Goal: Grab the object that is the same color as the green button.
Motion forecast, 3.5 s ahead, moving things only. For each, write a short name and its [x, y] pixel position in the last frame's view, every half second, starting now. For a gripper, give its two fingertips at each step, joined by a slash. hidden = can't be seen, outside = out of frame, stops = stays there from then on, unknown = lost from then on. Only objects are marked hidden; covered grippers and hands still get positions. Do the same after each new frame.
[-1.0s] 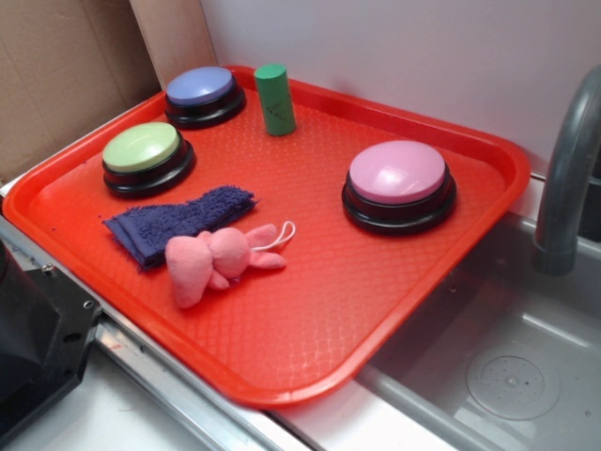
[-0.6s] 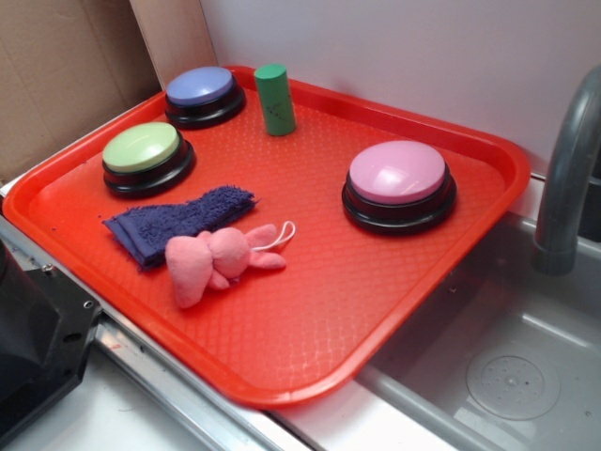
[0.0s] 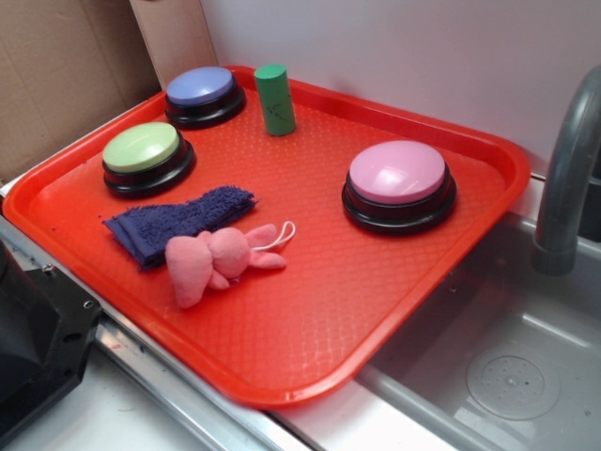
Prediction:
green cylinder block: [275, 100] [275, 100] [275, 100] [275, 100] [278, 101] [277, 102] [240, 61] [195, 10]
robot's right gripper: outside [170, 12]/[228, 28] [220, 36]/[273, 47] [248, 73]/[296, 82] [265, 85]/[313, 95] [272, 105]/[309, 112] [230, 83]/[267, 95] [183, 1]/[220, 12]

